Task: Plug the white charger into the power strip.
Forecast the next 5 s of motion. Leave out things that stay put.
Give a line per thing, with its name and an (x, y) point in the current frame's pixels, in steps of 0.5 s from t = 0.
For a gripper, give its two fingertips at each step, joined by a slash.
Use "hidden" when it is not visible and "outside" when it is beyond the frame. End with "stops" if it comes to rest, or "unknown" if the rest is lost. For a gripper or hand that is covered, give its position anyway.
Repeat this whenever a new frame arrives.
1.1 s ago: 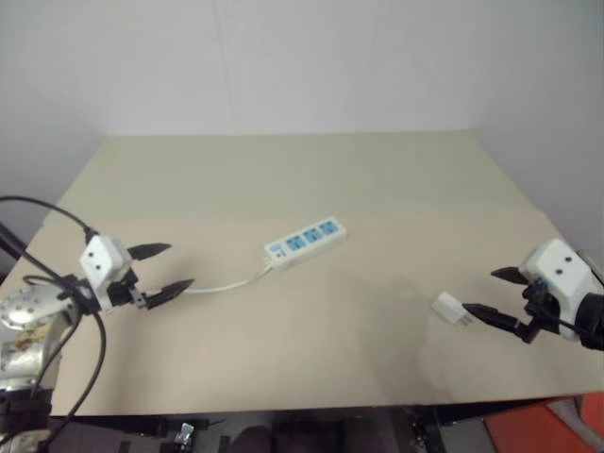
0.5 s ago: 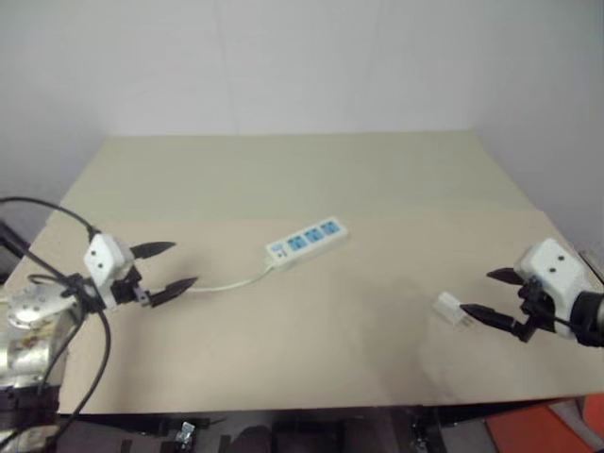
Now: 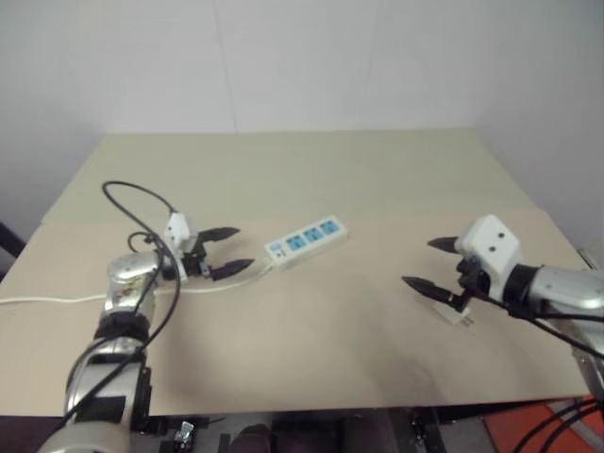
white power strip with blue sockets: (307, 242) (307, 242) (307, 242) (307, 242) (312, 259) (323, 286) (334, 307) stops
white charger: (451, 309) (451, 309) (451, 309) (451, 309) (451, 309) (454, 310) (458, 311) (458, 311) (453, 305) (418, 279) (338, 272)
left gripper: (241, 230)/(255, 260) (274, 231)/(288, 260) (280, 237)/(297, 261) (280, 240)/(298, 262) (281, 253)/(295, 279) (292, 271)/(299, 304) (303, 285)/(305, 322) stops
right gripper: (427, 243)/(401, 277) (383, 231)/(358, 268) (389, 233)/(361, 269) (392, 235)/(363, 271) (403, 243)/(378, 279) (429, 265)/(403, 293) (455, 286)/(428, 308) (455, 292)/(432, 312) (445, 289)/(429, 303) (407, 265)/(395, 276) (328, 253)/(322, 262)

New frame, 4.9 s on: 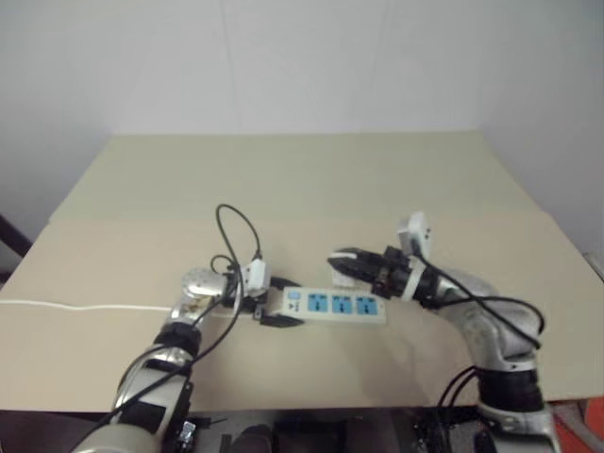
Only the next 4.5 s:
white charger: (343, 271) (315, 277) (312, 279) (311, 282) stops
left gripper: (302, 286)/(305, 322) (299, 284)/(303, 319) (296, 284)/(301, 319) (297, 284)/(301, 320) (299, 286)/(304, 320) (297, 286)/(301, 321) (295, 286)/(300, 321) (298, 287)/(303, 321) (264, 272)/(264, 313) (184, 281)/(192, 324)
right gripper: (333, 252)/(327, 260) (306, 259)/(301, 270) (303, 261)/(299, 274) (300, 266)/(296, 278) (306, 268)/(304, 282) (301, 272)/(299, 287) (299, 272)/(297, 287) (311, 266)/(305, 300) (348, 275)/(345, 311) (448, 277)/(442, 318)

